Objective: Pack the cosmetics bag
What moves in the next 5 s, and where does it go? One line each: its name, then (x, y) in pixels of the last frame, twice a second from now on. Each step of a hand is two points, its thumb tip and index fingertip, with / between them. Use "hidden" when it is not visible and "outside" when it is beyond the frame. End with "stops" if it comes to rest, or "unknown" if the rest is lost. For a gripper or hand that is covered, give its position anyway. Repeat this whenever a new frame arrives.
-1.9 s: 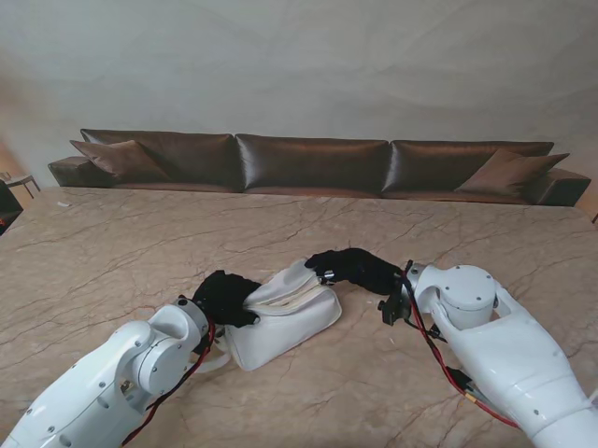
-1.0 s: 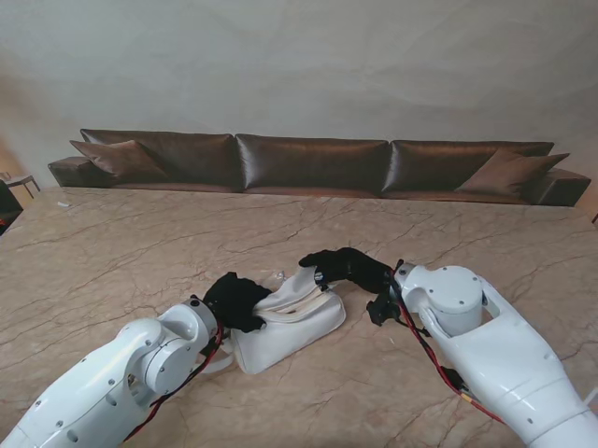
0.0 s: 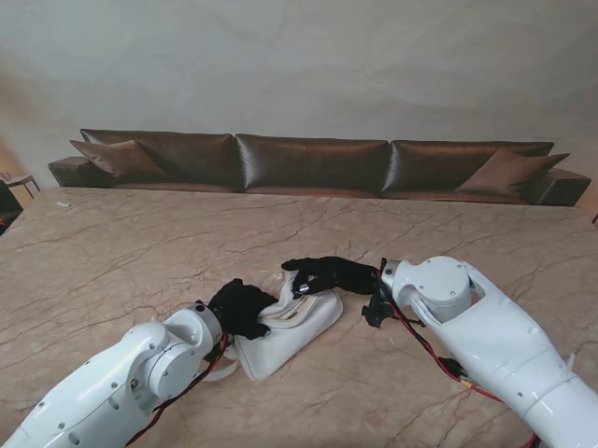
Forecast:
left hand: (267, 332)/(279, 302) (269, 335)/(281, 305) (266, 332)/(278, 302) (266, 328)/(274, 297) (263, 325)/(271, 294) (261, 324)/(269, 292) (261, 325)/(270, 294) (262, 326)/(272, 294) (264, 323)/(277, 292) (274, 310)/(294, 293) (284, 297)/(310, 293)
right hand: (297, 294)/(295, 287) (291, 307)/(287, 300) (292, 299)/(290, 293) (320, 286)/(316, 284) (345, 295)/(346, 265) (365, 315)/(361, 278) (334, 313)/(337, 277) (318, 311)/(318, 278) (313, 310)/(298, 277) (311, 311)/(298, 277) (308, 313)/(298, 277)

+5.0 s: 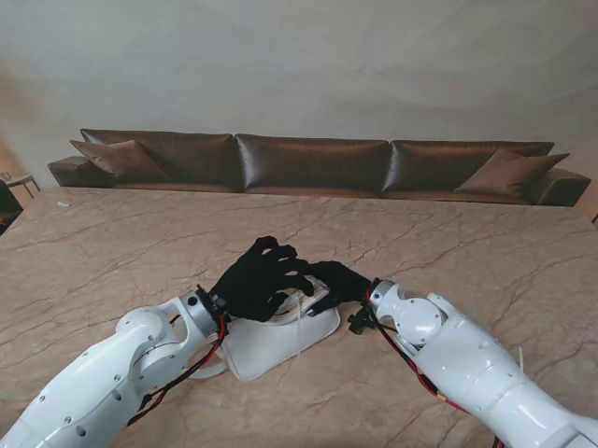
white zippered cosmetics bag: (278, 325) (278, 325) (277, 325) (275, 328) (273, 327) (281, 322) (293, 315) stops
left hand: (284, 297)/(310, 293) (287, 302)/(301, 299) (288, 307)/(295, 305) (281, 315)/(289, 311) (264, 313)/(273, 310) (246, 309)/(256, 306) (220, 313)/(232, 309) (210, 331)/(224, 325) (220, 354)/(228, 349) (230, 361)/(234, 352) (236, 355)/(238, 345)
right hand: (308, 313)/(298, 277) (308, 313)/(297, 278) (307, 313)/(297, 278) (305, 315)/(294, 279) (303, 315)/(294, 279) (311, 311)/(307, 278) (328, 311)/(328, 277) (330, 315)/(330, 279) (330, 315)/(332, 280) (330, 315)/(332, 280) (345, 323)/(333, 282)

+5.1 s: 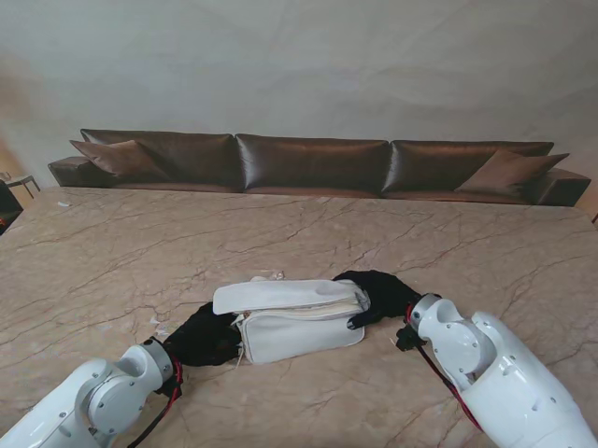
white zippered cosmetics bag: (294, 318) (293, 315) (295, 316) (294, 319) (295, 319) (298, 304) (299, 303) (298, 301) (294, 297) stops
left hand: (237, 354)/(239, 343) (239, 352)/(241, 342) (242, 352)/(243, 342) (243, 352)/(244, 342) (243, 348)/(244, 337) (240, 330)/(239, 320) (233, 322)/(231, 315) (226, 327)/(226, 318) (222, 317)/(221, 307) (220, 318)/(217, 307) (221, 321)/(218, 311)
right hand: (349, 325)/(333, 282) (329, 304)/(304, 256) (284, 299)/(251, 246) (271, 329)/(226, 278) (266, 313)/(238, 287) (272, 290)/(259, 261) (275, 283)/(268, 254) (274, 277)/(269, 249) (273, 271)/(271, 243) (278, 266)/(274, 243) (280, 261)/(278, 241)

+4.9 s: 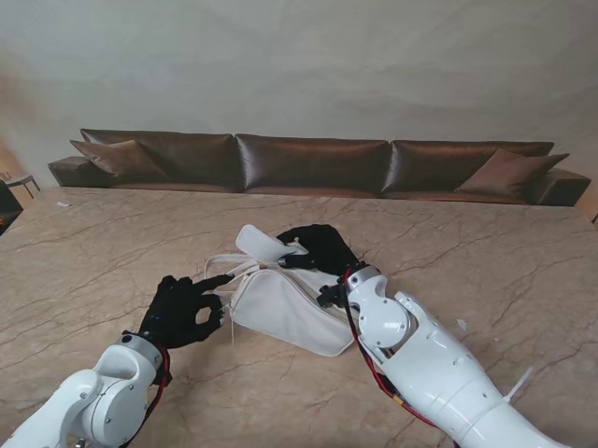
white zippered cosmetics bag: (294, 296) (294, 297) (295, 298) (297, 298) (305, 299) (314, 299) (322, 298) (327, 292) (330, 286) stops
left hand: (221, 320)/(218, 310) (221, 326)/(218, 315) (227, 335)/(225, 324) (229, 338)/(228, 329) (232, 335)/(235, 321) (235, 326)/(240, 306) (236, 310)/(242, 282) (234, 296)/(237, 266) (231, 285)/(232, 256) (233, 283)/(234, 256) (234, 281)/(237, 256)
right hand: (279, 261)/(277, 242) (284, 259)/(283, 240) (285, 260)/(285, 242) (287, 260)/(286, 244) (297, 262)/(292, 253) (305, 262)/(297, 259) (312, 263)/(303, 261) (312, 261)/(300, 254) (315, 259)/(302, 246) (339, 264)/(331, 247) (362, 269)/(359, 247)

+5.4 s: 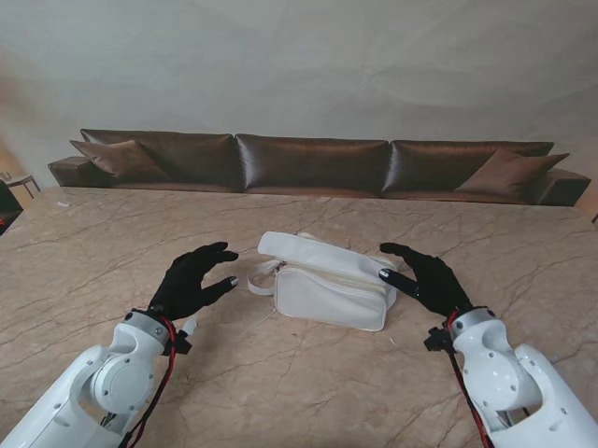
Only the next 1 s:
left hand: (235, 280)/(238, 256) (243, 278)/(245, 253) (249, 276)/(251, 251)
right hand: (380, 273)/(380, 247) (389, 281)/(390, 257) (396, 288)/(399, 265)

